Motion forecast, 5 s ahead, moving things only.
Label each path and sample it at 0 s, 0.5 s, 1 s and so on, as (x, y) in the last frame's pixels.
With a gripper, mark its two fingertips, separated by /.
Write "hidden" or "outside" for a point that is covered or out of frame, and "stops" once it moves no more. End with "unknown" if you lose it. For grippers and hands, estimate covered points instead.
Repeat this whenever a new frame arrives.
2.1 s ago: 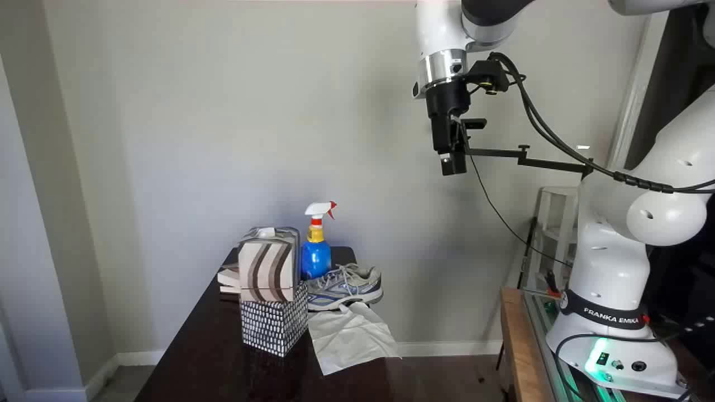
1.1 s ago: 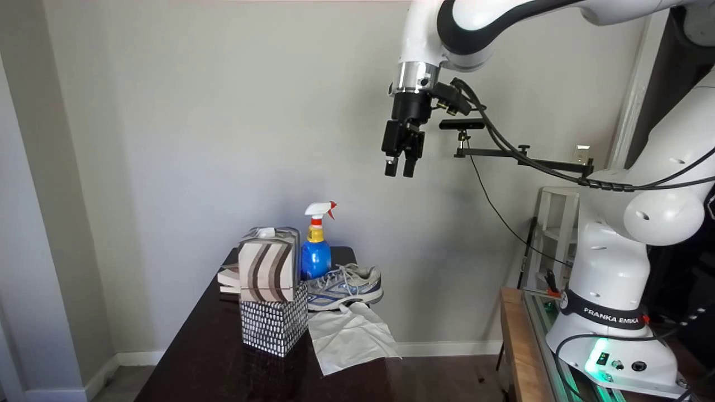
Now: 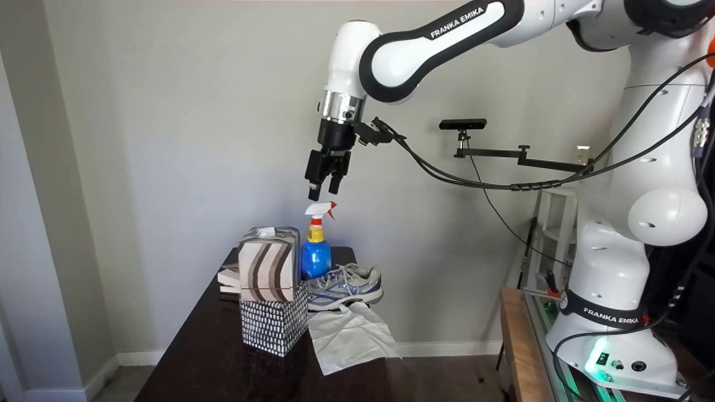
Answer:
white tissue: (266, 232) (266, 232) (266, 232) (266, 233) (267, 233) (265, 229) (264, 223) (268, 213) (272, 202) (277, 191) (297, 180)
gripper: (333, 193)/(314, 199) (310, 198)/(289, 204) (298, 207)/(274, 214) (289, 216)/(266, 221) (275, 226)/(267, 228) (272, 229)/(272, 229) (261, 202)/(261, 202) (266, 178)/(266, 178) (276, 160)/(276, 160) (281, 141)/(280, 141) (288, 117)/(288, 116)

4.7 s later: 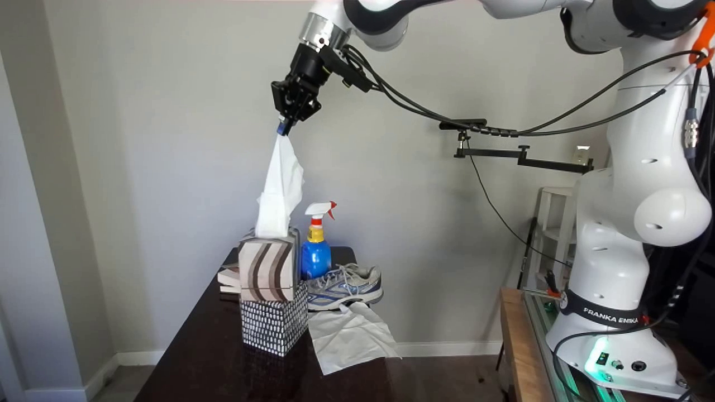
white tissue: (279, 188) (306, 176) (332, 165) (362, 183) (378, 197) (369, 202) (361, 196) (341, 194) (324, 201) (318, 207) (316, 212)
gripper: (283, 134)/(282, 133) (295, 107)/(295, 106) (340, 108)/(339, 108) (376, 139)/(376, 139) (380, 153)/(379, 153) (373, 161)/(373, 161) (362, 158)/(362, 158) (340, 154)/(340, 154) (317, 165)/(317, 165) (309, 176)/(308, 176) (308, 188)/(307, 188)

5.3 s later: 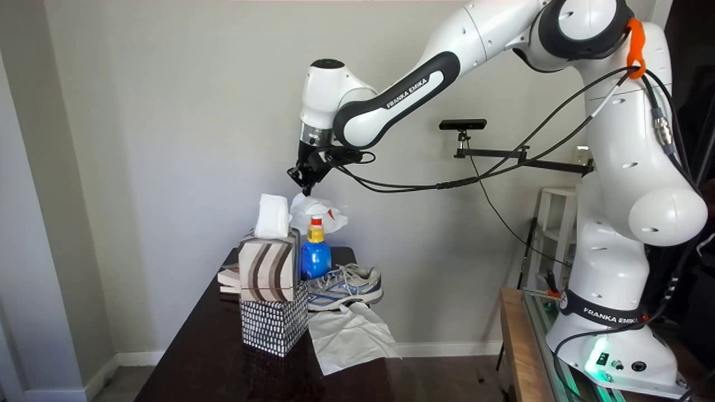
gripper: (306, 193)/(306, 193) (305, 200)/(305, 200) (308, 208)/(308, 208) (310, 213)/(306, 215) (317, 205)/(299, 212) (341, 190)/(316, 199) (349, 189)/(324, 197) (343, 187)/(319, 193) (336, 194)/(312, 198) (335, 195)/(311, 199) (331, 198)/(315, 200)

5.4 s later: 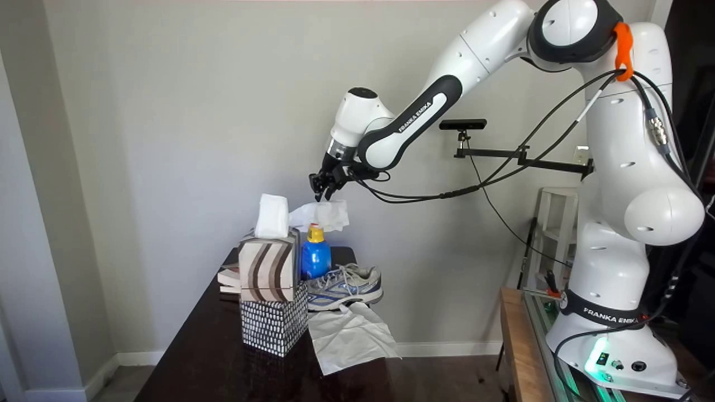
gripper: (327, 198)/(317, 199) (326, 198)/(318, 199) (328, 194)/(307, 197) (327, 201)/(303, 206) (325, 211)/(304, 217) (316, 215)/(308, 217) (313, 218)/(312, 218) (311, 220)/(311, 220) (310, 216)/(310, 216) (313, 207)/(312, 207) (318, 202)/(318, 202)

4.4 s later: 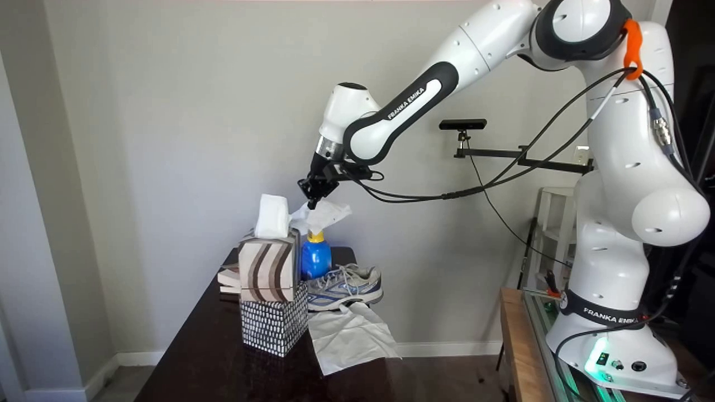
gripper: (311, 207)/(311, 207) (318, 205)/(317, 205) (328, 189)/(328, 189) (338, 194)/(338, 194) (338, 200)/(338, 200) stops

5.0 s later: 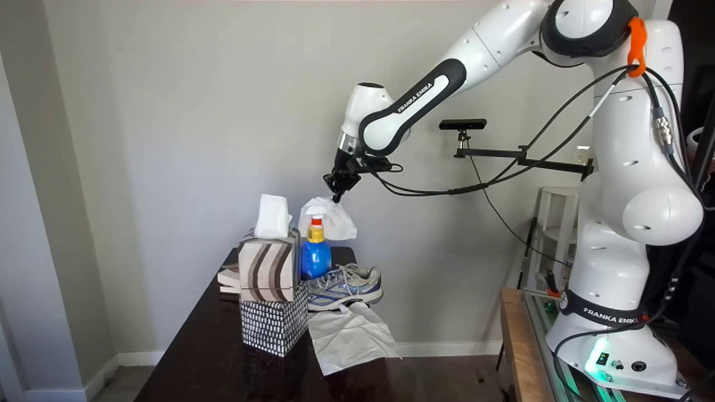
white tissue: (327, 220) (329, 218) (329, 221) (333, 217) (334, 219) (334, 221) (333, 222) (335, 235) (353, 243) (350, 249) (347, 252)
gripper: (336, 200)/(336, 200) (339, 199)/(339, 199) (338, 202)/(338, 202) (333, 207)/(333, 207) (340, 209)/(340, 209) (341, 208)/(340, 208) (335, 205)/(334, 205) (346, 209)/(346, 209) (357, 212)/(357, 213) (356, 221)/(356, 222) (361, 235)/(361, 236)

